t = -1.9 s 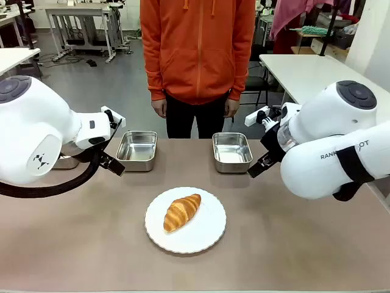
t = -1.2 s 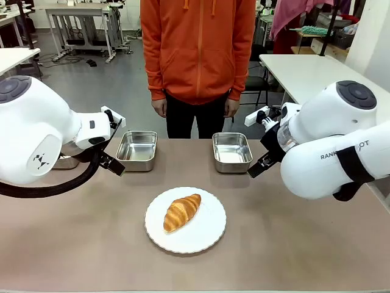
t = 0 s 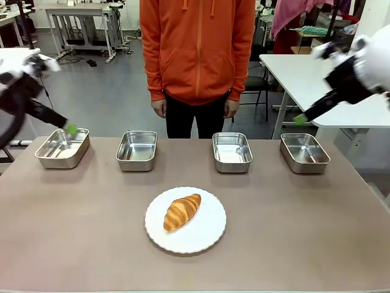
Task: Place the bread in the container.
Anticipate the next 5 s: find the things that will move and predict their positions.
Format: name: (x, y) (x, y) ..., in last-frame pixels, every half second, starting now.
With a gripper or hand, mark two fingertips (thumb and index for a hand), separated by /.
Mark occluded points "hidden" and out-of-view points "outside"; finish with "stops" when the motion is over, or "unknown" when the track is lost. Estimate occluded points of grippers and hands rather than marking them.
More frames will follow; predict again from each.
robot's left gripper: (78, 133)/(62, 124) (35, 135)/(30, 123) (36, 138)/(31, 126) (19, 121)/(15, 112) (8, 108)/(4, 101) (7, 106)/(2, 100) (12, 105)/(4, 100) stops
robot's right gripper: (311, 111)/(295, 122) (341, 107)/(335, 121) (343, 108)/(335, 122) (373, 86)/(365, 98) outside/(389, 91) outside/(389, 89) stops

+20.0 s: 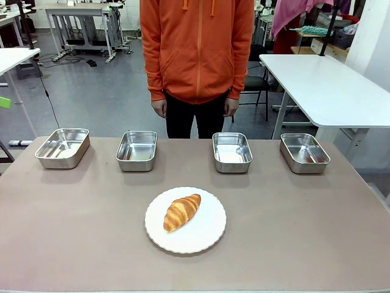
hand on the left: (165, 115)/(165, 118) (165, 115)/(165, 118) (165, 115)/(165, 118) (164, 115)/(164, 118) (164, 115)/(164, 118) (166, 114)/(166, 117) (173, 114)/(172, 118) (179, 115)/(178, 118) (175, 114)/(175, 118) (172, 114)/(172, 117) (168, 114)/(169, 118)
hand on the right: (225, 113)/(225, 117) (225, 113)/(225, 117) (225, 114)/(225, 117) (225, 114)/(225, 117) (230, 115)/(231, 118) (256, 120)/(264, 123) (275, 125)/(289, 129) (283, 128)/(296, 133) (282, 126)/(296, 133) stops

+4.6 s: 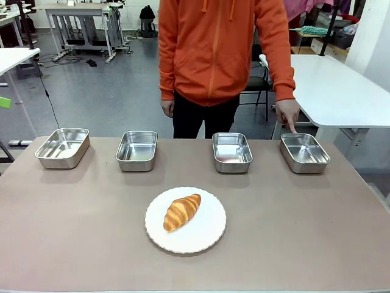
hand on the left: (171, 114)/(171, 117) (168, 115)/(168, 118) (164, 116)/(165, 119) stops
robot's right gripper: outside outside/(385, 87) (342, 103)/(322, 112) (296, 137)/(267, 138) (303, 128)/(275, 131) (270, 156)/(235, 155) (270, 156)/(235, 155) (263, 166)/(225, 162) (267, 160)/(231, 157) (225, 189)/(190, 174) (191, 209)/(162, 189)

